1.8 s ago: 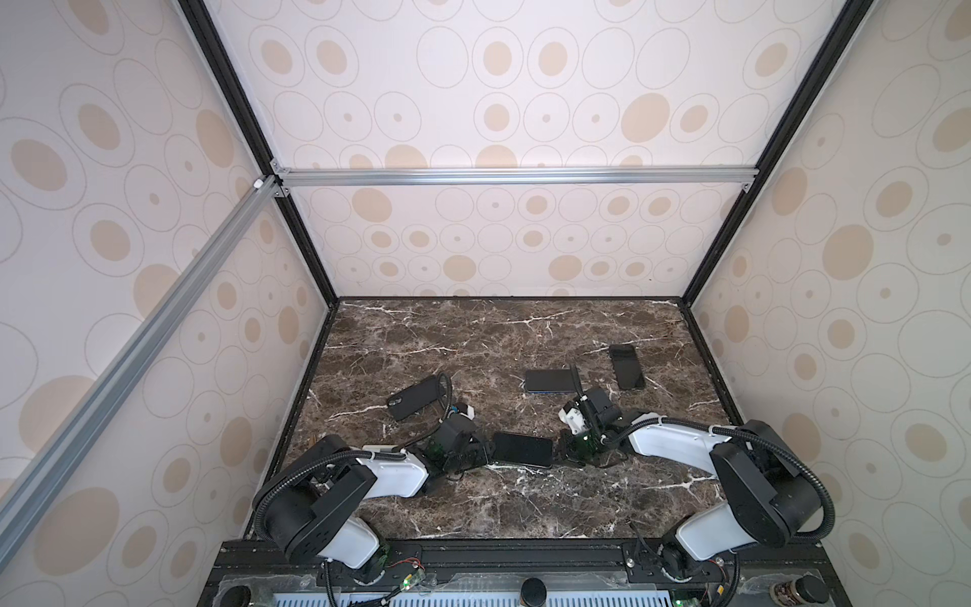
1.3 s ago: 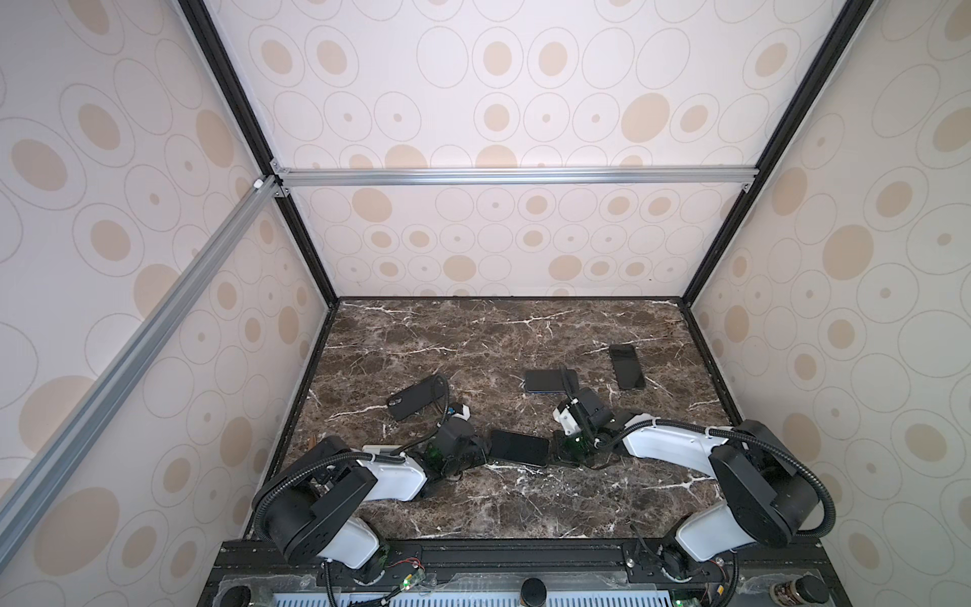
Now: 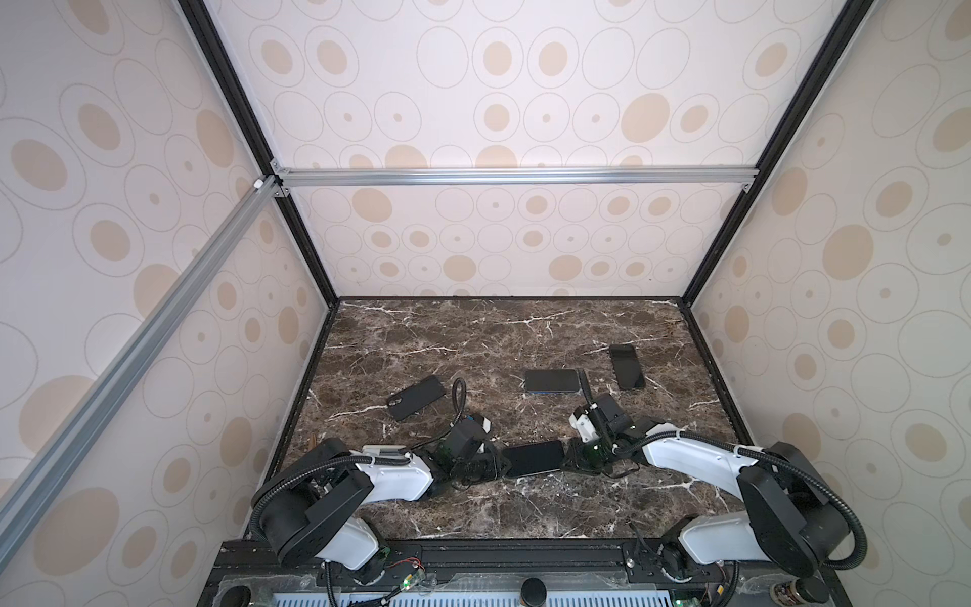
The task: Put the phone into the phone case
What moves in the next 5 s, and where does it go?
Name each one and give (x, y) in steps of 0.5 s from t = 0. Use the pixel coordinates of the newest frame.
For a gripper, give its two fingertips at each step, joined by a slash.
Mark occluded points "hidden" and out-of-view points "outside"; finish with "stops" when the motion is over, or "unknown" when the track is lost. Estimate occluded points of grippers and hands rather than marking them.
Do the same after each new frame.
black smartphone: (534, 458) (536, 457) (537, 457) (536, 456) (536, 455) (557, 472) (563, 476) (563, 476) (563, 476) (557, 475) (542, 470)
dark phone case: (534, 460) (536, 458) (537, 458) (536, 458) (536, 457) (557, 474) (563, 478) (563, 478) (563, 478) (557, 476) (542, 472)
left gripper: (507, 470)/(505, 460) (511, 470)/(508, 460) (511, 470)/(508, 460) (511, 470)/(508, 459) (510, 469)/(507, 458) (519, 469)/(516, 458) (524, 469)/(521, 462) (529, 474)/(527, 467) (532, 478)/(531, 469) (529, 480)/(528, 470) (510, 473)/(508, 464)
right gripper: (566, 464)/(564, 454) (558, 469)/(558, 460) (567, 446)/(566, 439) (567, 445)/(565, 438) (566, 445)/(563, 437) (529, 456)/(528, 448) (545, 440)/(542, 434) (583, 465)/(581, 457) (598, 483)/(596, 473) (590, 484)/(590, 473) (573, 486)/(575, 475)

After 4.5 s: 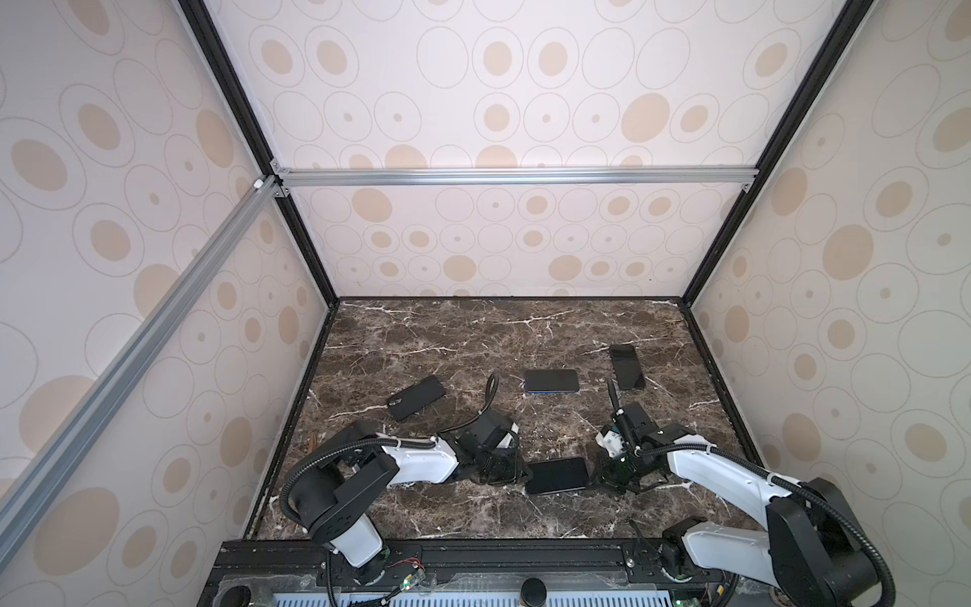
left gripper: (529, 480)/(528, 470) (510, 473)/(508, 464) (514, 475)/(513, 466) (517, 475)/(516, 466) (516, 475)/(514, 466) (516, 475)/(514, 466) (528, 483)/(525, 474) stops
right gripper: (590, 484)/(590, 473) (573, 486)/(575, 475) (578, 481)/(578, 472) (578, 475)/(577, 466) (575, 477)/(575, 467) (570, 479)/(569, 469) (573, 486)/(569, 475) (586, 465)/(581, 457) (584, 461)/(581, 454) (593, 461)/(590, 454) (592, 467)/(589, 458)

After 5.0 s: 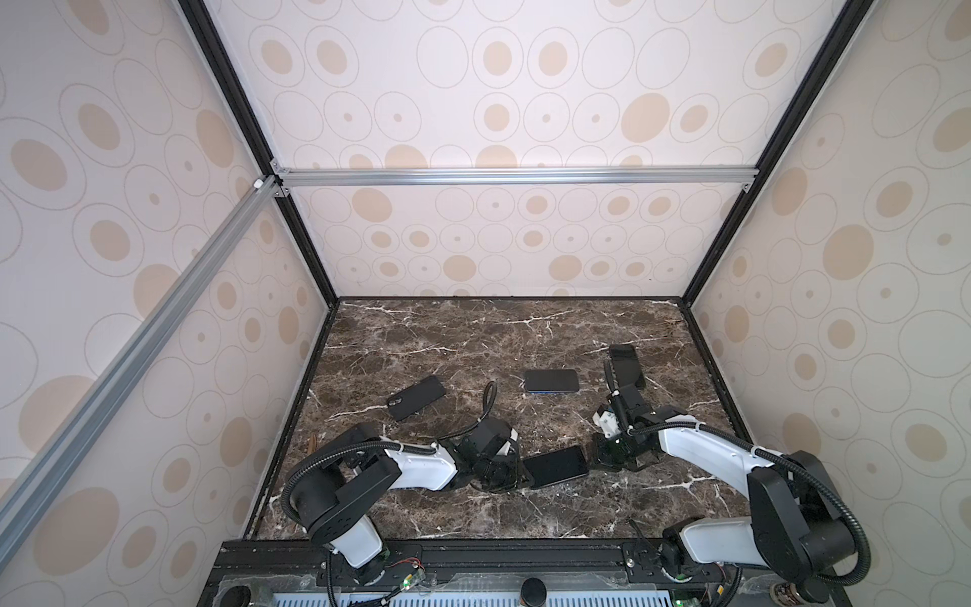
black smartphone: (555, 466) (554, 467) (562, 483) (566, 489) (551, 477) (527, 457) (512, 442) stops
dark phone case: (555, 467) (554, 469) (562, 484) (566, 490) (551, 478) (527, 458) (512, 444) stops
left gripper: (529, 484)/(526, 475) (529, 484)/(526, 475) (527, 476)/(524, 470) (526, 473)/(523, 466) (517, 460)/(516, 452) (503, 440)/(505, 432) (492, 428)/(495, 420) stops
right gripper: (592, 467)/(589, 458) (583, 451)/(580, 445) (577, 451)/(574, 445) (591, 476)/(588, 468) (583, 487)/(583, 477) (553, 476)/(555, 466) (537, 463)/(539, 455) (542, 449)/(542, 442) stops

